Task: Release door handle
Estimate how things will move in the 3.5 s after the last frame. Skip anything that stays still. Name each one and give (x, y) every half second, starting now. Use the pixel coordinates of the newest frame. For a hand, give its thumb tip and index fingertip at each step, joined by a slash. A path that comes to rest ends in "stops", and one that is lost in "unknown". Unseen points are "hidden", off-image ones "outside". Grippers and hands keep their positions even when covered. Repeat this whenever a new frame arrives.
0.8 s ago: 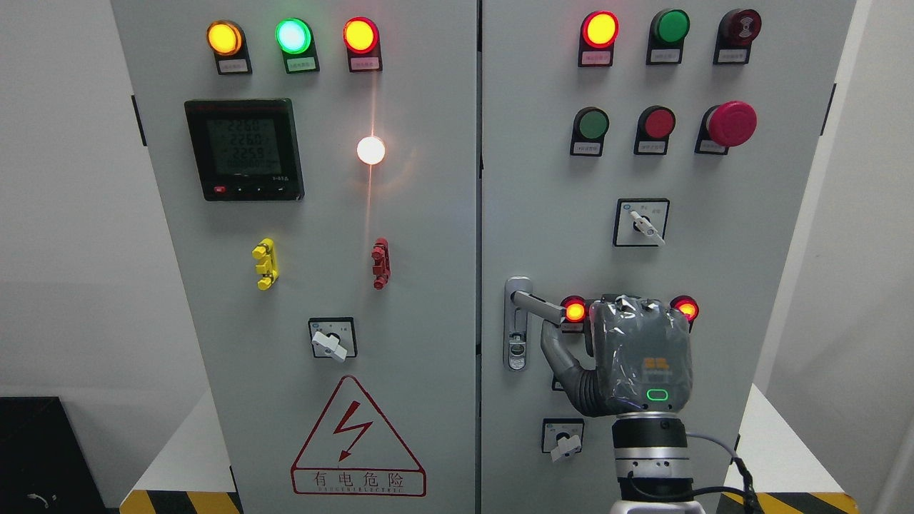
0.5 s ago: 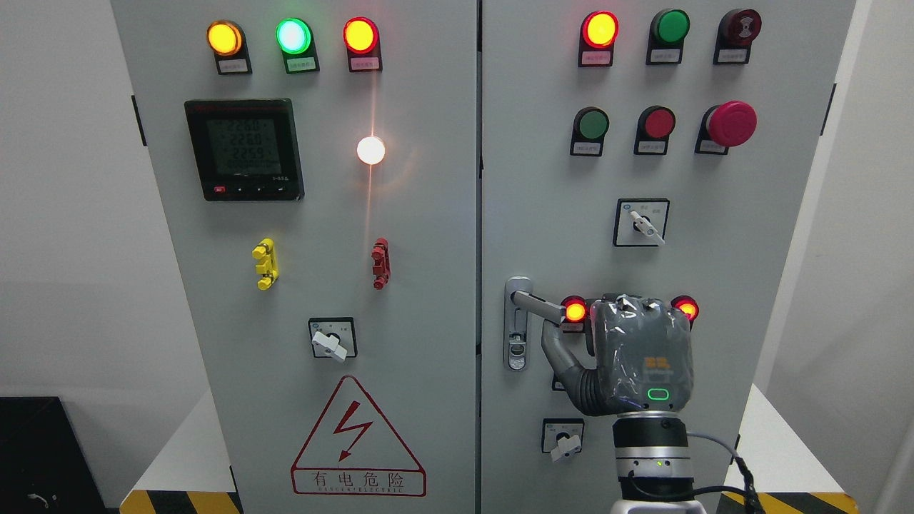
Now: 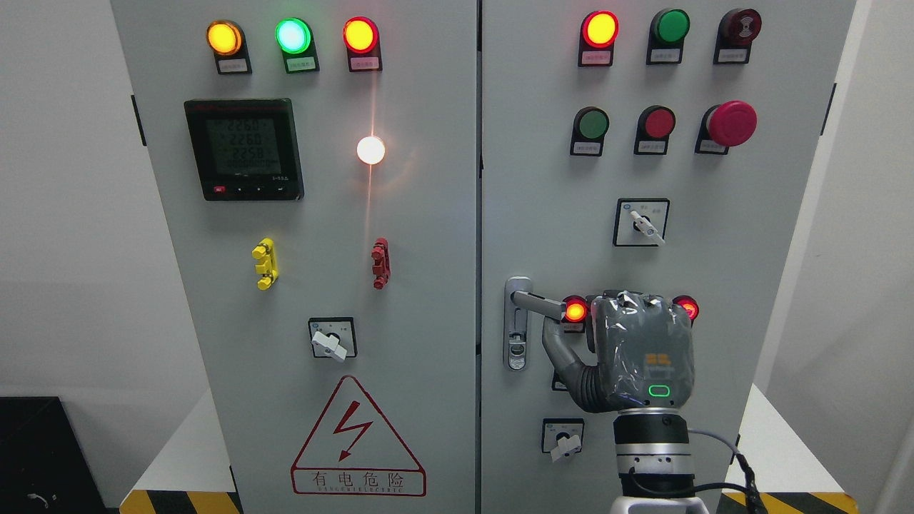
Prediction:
grey robot hand: (550, 321)/(594, 298) (551, 321)/(594, 298) (551, 339)/(591, 316) (550, 356)/(588, 333) (553, 374)/(588, 348) (572, 397)/(601, 352) (590, 420)/(613, 356) (601, 434)/(621, 358)

